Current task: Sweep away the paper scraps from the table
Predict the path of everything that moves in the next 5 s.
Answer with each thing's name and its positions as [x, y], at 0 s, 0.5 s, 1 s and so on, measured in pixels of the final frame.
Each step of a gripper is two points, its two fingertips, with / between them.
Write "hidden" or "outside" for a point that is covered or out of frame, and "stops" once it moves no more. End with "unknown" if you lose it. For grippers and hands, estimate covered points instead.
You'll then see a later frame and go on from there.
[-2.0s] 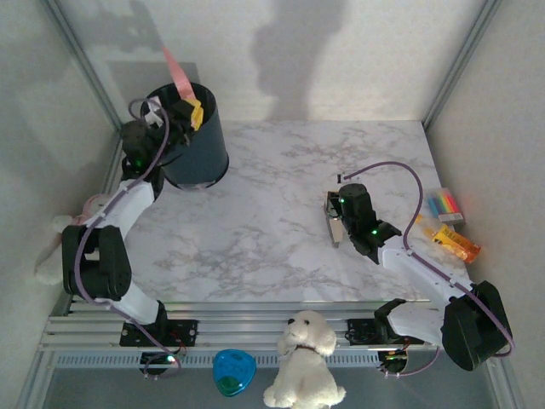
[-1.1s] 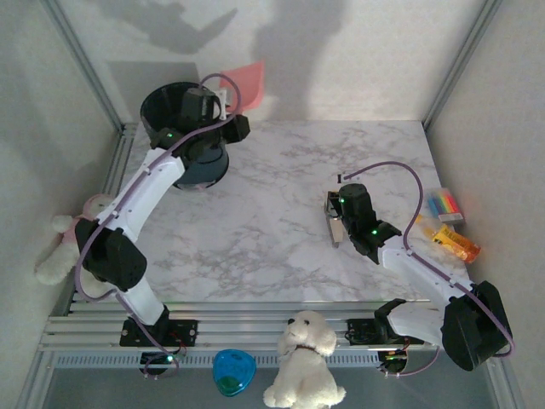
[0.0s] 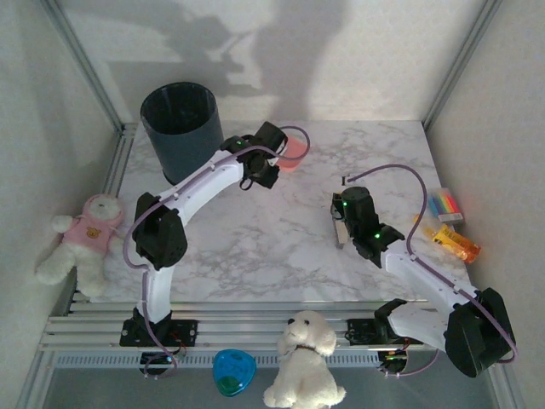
pink dustpan: [287, 156] [291, 187] [292, 203] [292, 207] [292, 209] [292, 209] [290, 206] stops
beige hand brush: [341, 222] [342, 223] [344, 223] [344, 223] [344, 223] [344, 223] [344, 219] [336, 209] [323, 206] [309, 206] [305, 207]
robot's left gripper: [263, 174]/[269, 178] [266, 200]/[271, 204] [266, 217]/[271, 220] [267, 220]/[272, 224] [266, 222]/[272, 226] [264, 221]/[271, 228] [261, 212]/[270, 219] [238, 193]/[249, 198] [212, 187]/[224, 190] [203, 183]/[216, 185] [200, 183]/[213, 185]
robot's right gripper: [340, 194]/[347, 194] [342, 195]/[349, 195] [343, 195]/[350, 195] [343, 195]/[350, 195] [343, 195]/[351, 195] [343, 195]/[351, 195] [336, 190]/[343, 189] [320, 180]/[326, 177] [298, 184]/[303, 180] [282, 199]/[286, 193] [280, 204]/[284, 199]

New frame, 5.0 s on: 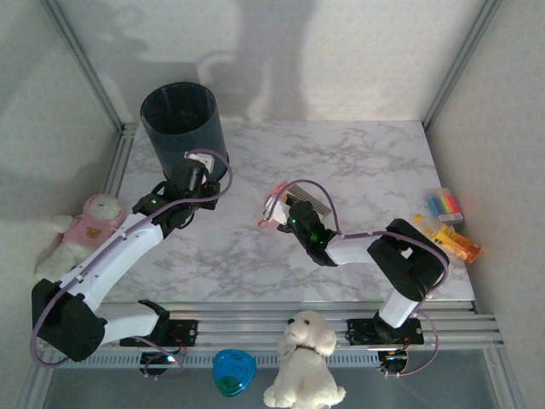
beige hand brush: [305, 207] [303, 209] [304, 208] [305, 206] [304, 202] [304, 198] stops
robot's left gripper: [200, 183]/[213, 185] [199, 183]/[212, 185] [199, 183]/[212, 185] [199, 183]/[212, 185] [199, 183]/[212, 185] [198, 183]/[212, 184] [181, 186]/[197, 184] [170, 187]/[196, 184] [155, 197]/[187, 190] [147, 204]/[178, 198] [147, 201]/[178, 197]
robot's right gripper: [280, 204]/[284, 199] [279, 213]/[286, 203] [281, 216]/[288, 203] [281, 224]/[288, 209] [284, 228]/[291, 213] [291, 216]/[301, 202] [323, 200]/[339, 192] [351, 201]/[371, 198] [364, 207]/[395, 209] [371, 208]/[402, 214] [366, 203]/[396, 208]

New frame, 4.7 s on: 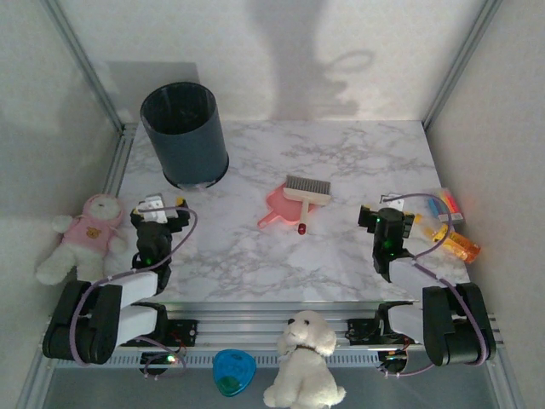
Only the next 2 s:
robot's right gripper: [370, 207]/[400, 213] [364, 204]/[392, 208] [358, 202]/[386, 204] [356, 198]/[384, 200] [355, 198]/[384, 200]

